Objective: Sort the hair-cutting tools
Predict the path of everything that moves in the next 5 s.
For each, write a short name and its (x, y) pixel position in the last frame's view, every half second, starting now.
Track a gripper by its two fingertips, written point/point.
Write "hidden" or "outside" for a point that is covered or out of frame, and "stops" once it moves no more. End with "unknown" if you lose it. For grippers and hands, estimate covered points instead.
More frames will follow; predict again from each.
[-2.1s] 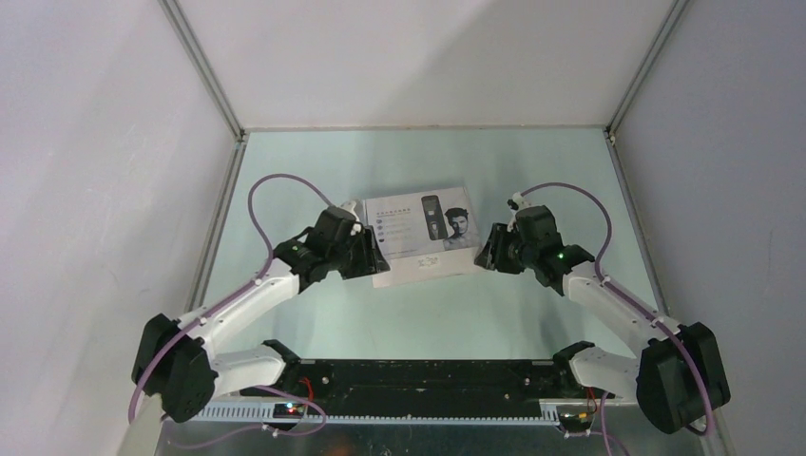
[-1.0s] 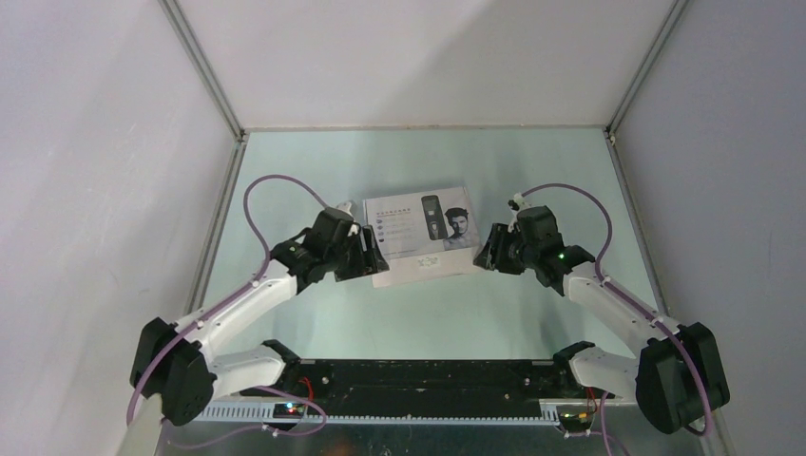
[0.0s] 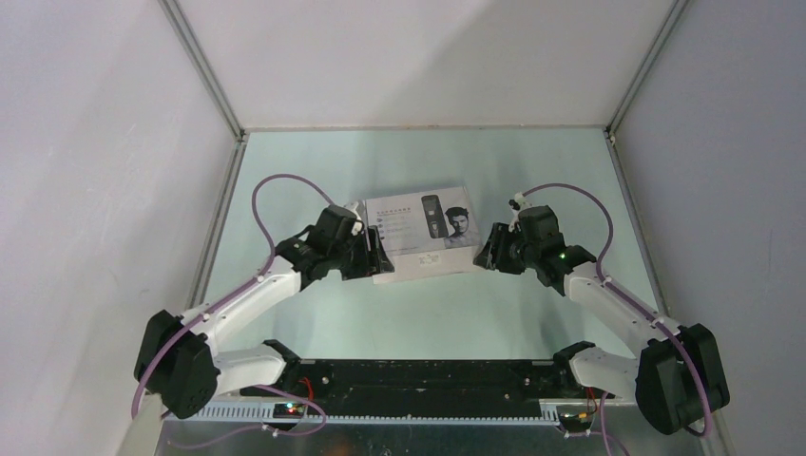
robot's left gripper: (372, 273)/(393, 269) (372, 274)/(393, 270) (369, 276)/(387, 271) (367, 281)/(381, 277) (357, 288)/(372, 282) (342, 266)/(367, 256) (356, 193)/(386, 187) (401, 175)/(428, 171) (418, 193)/(441, 190) (415, 199)/(436, 198) (406, 204)/(428, 198)
robot's right gripper: (475, 261)/(488, 263) (475, 261)/(488, 263) (475, 263)/(487, 265) (475, 268)/(488, 270) (480, 273)/(492, 275) (485, 262)/(498, 264) (472, 267)/(484, 267) (465, 270)/(476, 270) (455, 260)/(466, 258) (450, 262)/(462, 258) (444, 270)/(457, 263)

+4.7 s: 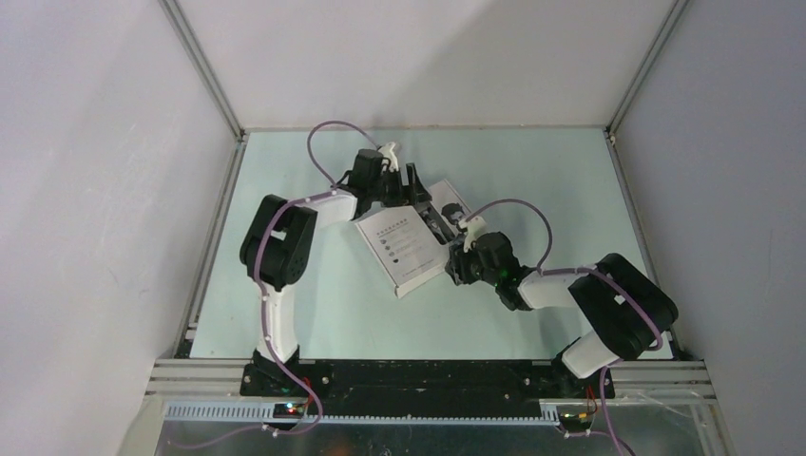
white hair clipper box: (417, 237) (415, 247) (415, 249) (417, 249) (417, 249) (415, 250) (414, 251) (413, 248) (409, 246) (382, 237) (369, 231)
robot's left gripper: (412, 202)/(434, 199) (400, 208)/(423, 199) (365, 215)/(392, 203) (366, 245)/(390, 231) (366, 241)/(388, 226) (364, 212)/(389, 197) (388, 197)/(411, 183) (407, 200)/(430, 188) (363, 197)/(390, 184) (275, 204)/(312, 192) (240, 255)/(278, 239)
robot's right gripper: (445, 267)/(457, 261) (442, 278)/(457, 270) (430, 302)/(443, 288) (412, 318)/(423, 303) (410, 317)/(420, 303) (432, 293)/(447, 281) (479, 262)/(498, 261) (474, 242)/(491, 243) (466, 249)/(485, 248) (431, 265)/(449, 258) (397, 242)/(417, 232)

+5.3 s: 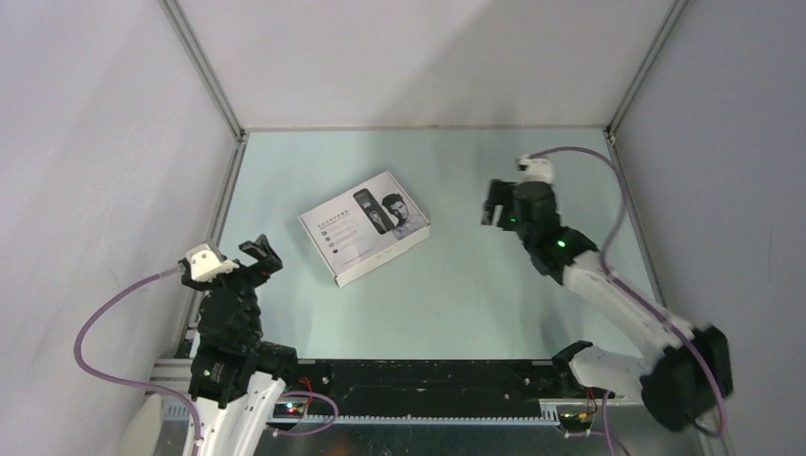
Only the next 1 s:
robot's right gripper: (485, 204)/(517, 206) (589, 215)/(630, 236) (605, 226)/(646, 249)

